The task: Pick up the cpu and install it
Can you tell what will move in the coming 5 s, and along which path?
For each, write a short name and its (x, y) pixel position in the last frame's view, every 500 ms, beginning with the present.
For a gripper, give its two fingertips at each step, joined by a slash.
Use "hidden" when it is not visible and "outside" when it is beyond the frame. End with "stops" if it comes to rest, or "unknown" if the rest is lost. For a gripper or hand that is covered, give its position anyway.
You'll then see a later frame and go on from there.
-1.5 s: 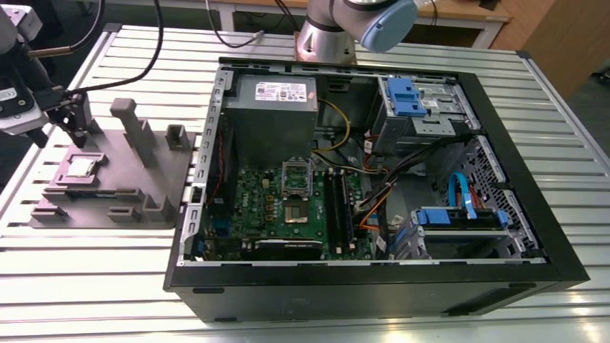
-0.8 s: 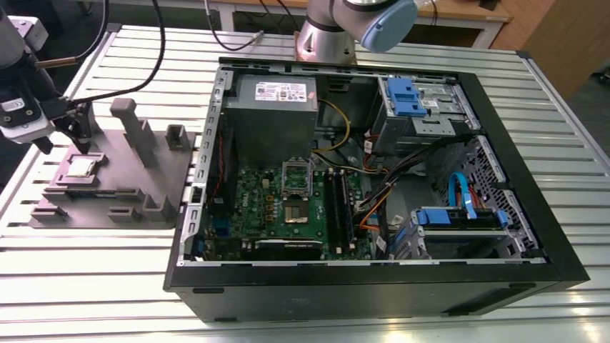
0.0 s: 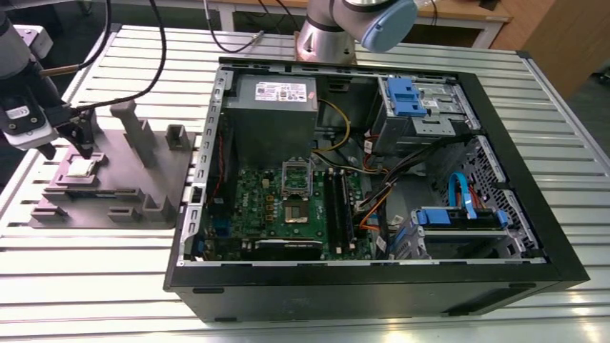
gripper: (91, 161)/(58, 162) (93, 164)/(60, 164) (94, 166)/(62, 166) (95, 167)/(64, 168) (96, 169)/(65, 169) (96, 169)/(65, 169) (98, 169)/(63, 169) (99, 170)/(64, 169) stops

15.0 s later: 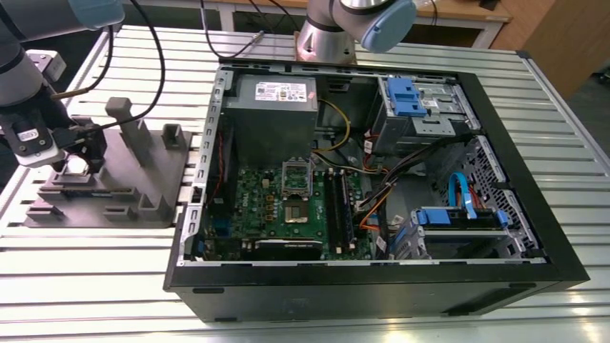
silver square CPU: (76, 166) (76, 166) (76, 166) (76, 166) (76, 166) (76, 166) (76, 166) (75, 165) (73, 162) (70, 158) (65, 153)
gripper: (99, 174)/(68, 174) (100, 174)/(66, 174) (99, 173)/(65, 173) (97, 173)/(64, 173) (97, 173)/(64, 173) (94, 174)/(69, 174) (93, 174)/(70, 174) (93, 173)/(70, 173) (92, 171)/(68, 172) (89, 168)/(65, 168) (84, 163)/(60, 163)

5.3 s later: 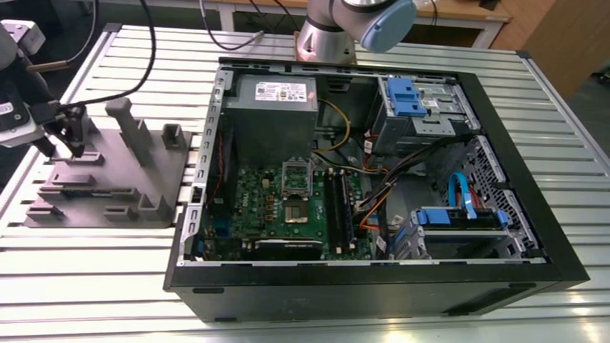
silver square CPU: (62, 151) (58, 147) (54, 143) (53, 142) (52, 140) (49, 136) (46, 132) stops
gripper: (82, 159)/(57, 159) (77, 153)/(52, 153) (74, 149)/(48, 149) (73, 149)/(48, 149) (72, 148)/(46, 148) (68, 143)/(42, 143) (66, 140)/(39, 140) stops

